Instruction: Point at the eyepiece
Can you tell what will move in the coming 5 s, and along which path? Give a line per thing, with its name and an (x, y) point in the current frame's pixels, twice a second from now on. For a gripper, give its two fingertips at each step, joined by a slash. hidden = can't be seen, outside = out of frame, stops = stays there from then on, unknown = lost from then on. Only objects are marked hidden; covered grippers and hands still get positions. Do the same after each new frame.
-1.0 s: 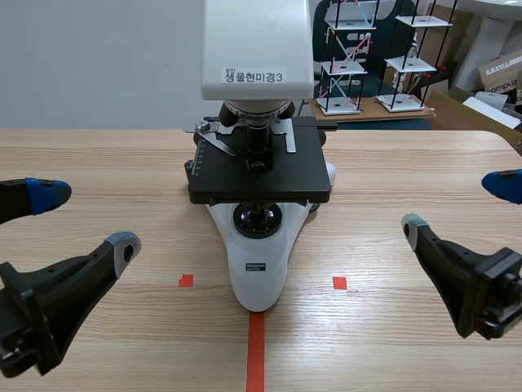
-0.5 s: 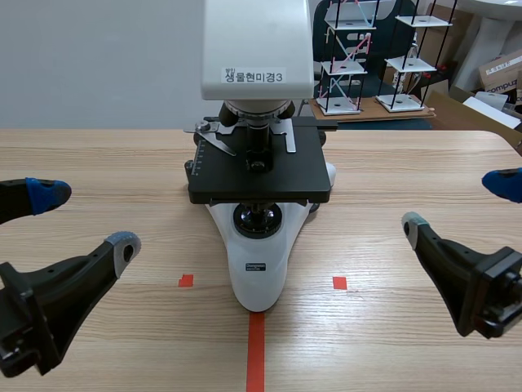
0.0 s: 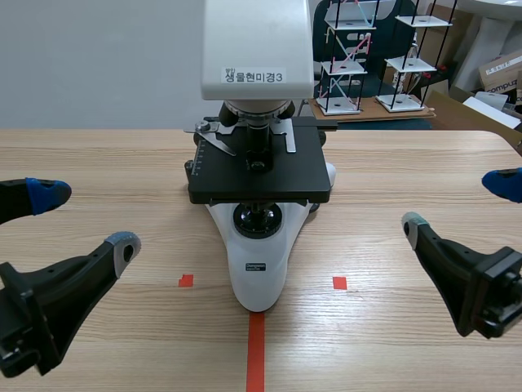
robot's right gripper: (416, 223)/(495, 180) (417, 220)/(496, 176) (463, 173)/(463, 173) (467, 52)/(467, 52) outside outside outside stops

